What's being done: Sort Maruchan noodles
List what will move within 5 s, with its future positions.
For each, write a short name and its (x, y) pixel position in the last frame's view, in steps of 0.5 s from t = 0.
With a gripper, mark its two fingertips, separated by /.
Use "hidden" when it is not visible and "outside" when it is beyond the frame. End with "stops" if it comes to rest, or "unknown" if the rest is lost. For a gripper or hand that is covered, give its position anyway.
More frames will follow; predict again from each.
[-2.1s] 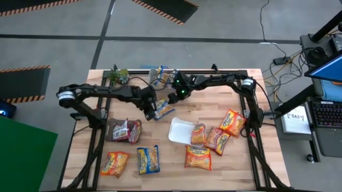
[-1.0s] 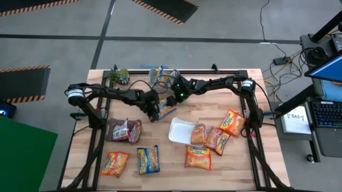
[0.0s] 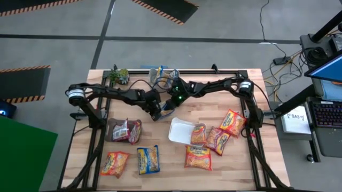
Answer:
blue noodle packet: (164, 109) (164, 98) (162, 83) (160, 78) (159, 80) (158, 80) (157, 80) stops
robot's left gripper: (157, 112)/(157, 113) (156, 99)/(156, 100) (152, 71)/(153, 72) (143, 55)/(144, 56) (139, 55)/(140, 56) (140, 55)/(141, 56) (141, 56)/(142, 57) (148, 62)/(149, 63) (156, 76)/(158, 76) (150, 79)/(156, 80) (148, 76)/(152, 77)
robot's right gripper: (165, 109)/(165, 109) (167, 99)/(167, 99) (165, 76)/(165, 76) (158, 70)/(158, 70) (160, 73)/(161, 73) (152, 75)/(154, 73) (152, 74)/(154, 73) (166, 57)/(167, 56) (178, 54)/(178, 53) (184, 62)/(185, 61) (185, 65)/(186, 64)

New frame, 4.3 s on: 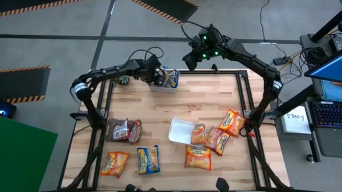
orange noodle packet: (233, 123) (233, 123) (233, 123) (232, 123) (228, 121) (225, 119) (203, 110) (198, 108) (198, 108) stops
robot's left gripper: (152, 81)/(158, 83) (147, 77)/(153, 79) (149, 69)/(153, 71) (159, 59)/(163, 61) (167, 74)/(171, 77) (165, 80)/(168, 84) stops
robot's right gripper: (183, 59)/(184, 58) (185, 64)/(185, 63) (200, 80)/(201, 79) (222, 110)/(223, 110) (233, 121)/(236, 120) (224, 120)/(225, 119) (193, 98)/(194, 98) (204, 98)/(207, 98) (202, 101)/(209, 101) (198, 103)/(203, 103) (199, 103)/(199, 103)

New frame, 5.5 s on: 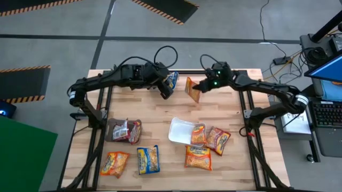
orange noodle packet: (193, 90) (187, 108) (188, 128) (188, 132) (187, 132) (186, 133) (185, 133) (186, 133) (188, 132) (190, 132) (193, 133)
robot's left gripper: (165, 78)/(169, 82) (155, 73)/(157, 75) (157, 81)/(159, 83) (157, 83)/(159, 86) (157, 84)/(160, 86) (170, 103)/(172, 107) (178, 118)/(179, 123) (180, 128)/(181, 133) (186, 129)/(186, 130) (192, 130)/(192, 130) (201, 131)/(201, 131)
robot's right gripper: (192, 87)/(192, 87) (186, 103)/(186, 103) (191, 127)/(191, 127) (189, 130)/(189, 130) (187, 129)/(187, 129) (187, 128)/(184, 127) (188, 129)/(184, 127) (187, 128)/(185, 127) (192, 126)/(190, 125) (195, 112)/(194, 109) (214, 117)/(214, 116)

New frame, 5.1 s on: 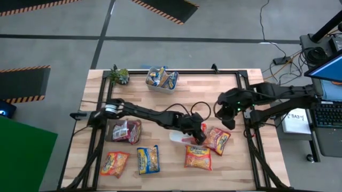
maroon noodle packet: (217, 141) (217, 141) (217, 141) (217, 141) (216, 140) (216, 139) (216, 132) (215, 107) (215, 91) (212, 98) (209, 106)
robot's left gripper: (202, 132)/(202, 132) (202, 130)/(203, 131) (194, 119)/(195, 124) (173, 111)/(174, 115) (168, 111)/(170, 113) (169, 109)/(170, 112) (170, 103)/(172, 105) (175, 96)/(176, 98) (180, 94)/(182, 100) (198, 104)/(199, 112) (201, 106)/(200, 113)
robot's right gripper: (215, 116)/(215, 116) (217, 118)/(217, 118) (222, 127)/(224, 124) (227, 137)/(232, 135) (222, 140)/(228, 140) (220, 137)/(225, 137) (220, 129)/(220, 129) (219, 108)/(219, 108) (219, 93)/(219, 93) (215, 98)/(215, 98) (213, 105)/(213, 105)

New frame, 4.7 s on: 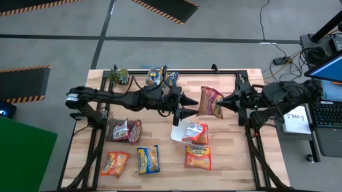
maroon noodle packet: (211, 102) (209, 109) (207, 112) (191, 111) (144, 116) (125, 129) (123, 132) (116, 132) (110, 132) (113, 131) (115, 131)
robot's left gripper: (198, 103)/(199, 111) (203, 109)/(203, 115) (204, 112)/(204, 114) (193, 113)/(193, 113) (145, 115)/(145, 115) (124, 125)/(124, 125) (124, 127)/(124, 127) (113, 129)/(113, 129) (108, 127)/(108, 127) (113, 125)/(113, 125) (116, 126)/(118, 127)
robot's right gripper: (216, 102)/(216, 102) (209, 109)/(209, 109) (206, 110)/(206, 110) (211, 105)/(211, 100) (212, 96)/(214, 89) (204, 92)/(207, 85) (199, 94)/(202, 87) (198, 95)/(201, 87) (198, 94)/(201, 87) (198, 95)/(200, 87) (194, 97)/(198, 89)

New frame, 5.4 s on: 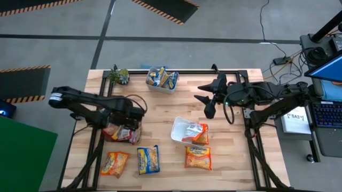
blue noodle packet: (149, 160) (149, 160) (149, 160) (149, 160) (149, 160) (149, 160) (149, 160) (149, 160) (149, 160) (153, 159) (156, 159)
robot's left gripper: (116, 125)/(123, 128) (124, 120)/(130, 122) (125, 122)/(131, 123) (124, 124)/(129, 125) (124, 126)/(124, 126) (120, 126)/(120, 126) (120, 120)/(124, 121) (145, 143)/(147, 147) (140, 159)/(140, 161) (144, 160)/(144, 161) (154, 162)/(154, 162)
robot's right gripper: (194, 95)/(198, 88) (194, 95)/(198, 88) (194, 95)/(198, 88) (194, 95)/(198, 88) (194, 95)/(198, 88) (194, 95)/(198, 88) (194, 95)/(198, 88) (195, 116)/(198, 112) (190, 148)/(194, 144) (187, 155)/(192, 151) (178, 153)/(183, 150)

